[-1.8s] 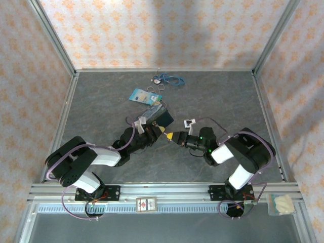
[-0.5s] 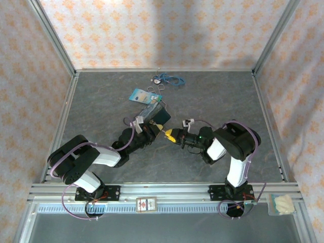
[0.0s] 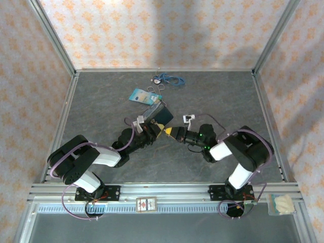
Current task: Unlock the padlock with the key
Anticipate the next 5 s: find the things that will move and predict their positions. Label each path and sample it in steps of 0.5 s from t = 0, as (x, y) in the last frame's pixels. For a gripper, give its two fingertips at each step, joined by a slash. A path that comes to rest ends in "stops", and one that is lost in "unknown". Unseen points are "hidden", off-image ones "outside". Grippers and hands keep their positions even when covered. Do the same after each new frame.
blue Starry Night tin box: (155, 115) (153, 112) (152, 111) (150, 110) (149, 110) (150, 110) (153, 114) (155, 114) (154, 114) (150, 113) (146, 111)
small black padlock: (159, 126) (157, 124) (156, 123) (154, 122) (153, 122) (154, 122) (157, 126) (158, 126) (158, 126) (155, 125) (152, 125)
silver keys on ring: (166, 132) (164, 130) (163, 129) (161, 128) (160, 128) (161, 128) (164, 132) (165, 131) (165, 132) (162, 132) (159, 132)
robot's left gripper: (163, 128)/(163, 127) (161, 125)/(161, 125) (161, 124)/(161, 124) (159, 123)/(159, 122) (157, 122)/(157, 122) (158, 122)/(158, 121) (161, 127)/(161, 127) (162, 126)/(162, 126) (162, 126)/(162, 126) (160, 125)/(160, 124) (157, 125)/(157, 125)
robot's right gripper: (166, 130)/(166, 130) (164, 128)/(164, 128) (162, 127)/(162, 127) (161, 125)/(160, 125) (158, 124)/(158, 124) (159, 123)/(160, 126) (163, 122)/(166, 125) (165, 128)/(167, 130) (165, 128)/(165, 128) (162, 127)/(162, 127) (159, 127)/(159, 127)

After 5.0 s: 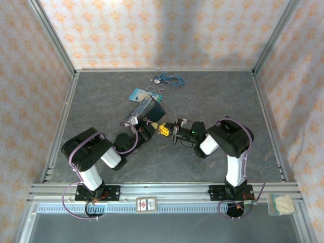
blue Starry Night tin box: (146, 111) (145, 115) (145, 118) (147, 121) (149, 123) (149, 123) (148, 124) (148, 125) (148, 124) (147, 123) (145, 122)
small black padlock: (152, 125) (151, 128) (152, 130) (155, 134) (157, 138) (156, 139) (155, 139) (155, 140) (155, 140) (154, 139) (150, 139)
silver keys on ring: (159, 132) (158, 134) (158, 135) (160, 141) (162, 144) (161, 145) (158, 145) (159, 147) (158, 147) (157, 146) (153, 145)
robot's left gripper: (157, 125)/(157, 125) (155, 128)/(155, 127) (154, 131)/(155, 131) (160, 135)/(160, 135) (156, 140)/(159, 139) (148, 135)/(155, 132) (117, 123)/(125, 115) (117, 118)/(124, 110) (114, 117)/(120, 109) stops
robot's right gripper: (159, 127)/(159, 127) (157, 129)/(157, 130) (164, 122)/(166, 126) (174, 120)/(180, 122) (175, 121)/(181, 123) (173, 123)/(180, 123) (156, 140)/(162, 136) (159, 144)/(164, 138) (157, 145)/(161, 139) (157, 141)/(158, 139) (152, 141)/(153, 140)

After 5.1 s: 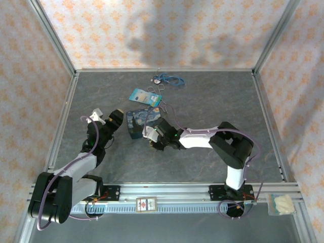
blue Starry Night tin box: (144, 122) (142, 119) (141, 120) stops
small black padlock: (149, 139) (145, 136) (144, 136) (142, 136) (141, 136) (140, 136) (142, 136) (141, 136) (140, 136) (137, 136) (134, 137)
silver keys on ring: (152, 145) (149, 141) (148, 141) (147, 142) (146, 142) (146, 142) (148, 142) (148, 142) (146, 142) (143, 142) (140, 143)
robot's left gripper: (115, 117)/(120, 111) (118, 123)/(122, 118) (127, 133)/(129, 130) (133, 137)/(135, 134) (138, 134)/(139, 133) (140, 132)/(140, 132) (141, 133)/(141, 133) (140, 133)/(140, 133) (138, 133)/(138, 133) (132, 134)/(132, 134) (131, 133)/(131, 133)
robot's right gripper: (152, 141)/(153, 140) (148, 138)/(148, 137) (146, 141)/(147, 139) (144, 141)/(145, 140) (144, 141)/(144, 140) (144, 142)/(146, 138) (149, 119)/(157, 115) (149, 113)/(157, 113) (151, 113)/(159, 114) stops

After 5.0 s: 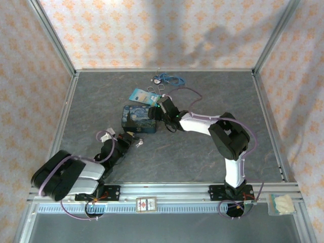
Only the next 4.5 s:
small black padlock: (134, 137) (145, 136) (169, 142) (184, 147) (187, 145) stops
silver keys on ring: (140, 143) (150, 141) (172, 149) (184, 154) stops
robot's left gripper: (131, 133)/(131, 133) (137, 132)/(137, 132) (175, 136)/(175, 136) (184, 141)/(185, 141) (177, 134)/(182, 133) (125, 96)/(138, 93) (86, 111)/(101, 104) (86, 118)/(101, 111) (89, 116)/(106, 111) (89, 114)/(107, 109)
robot's right gripper: (151, 112)/(161, 113) (153, 103)/(169, 103) (191, 102)/(208, 105) (197, 105)/(215, 109) (206, 106)/(224, 110) (218, 112)/(236, 117) (222, 109)/(239, 114) stops

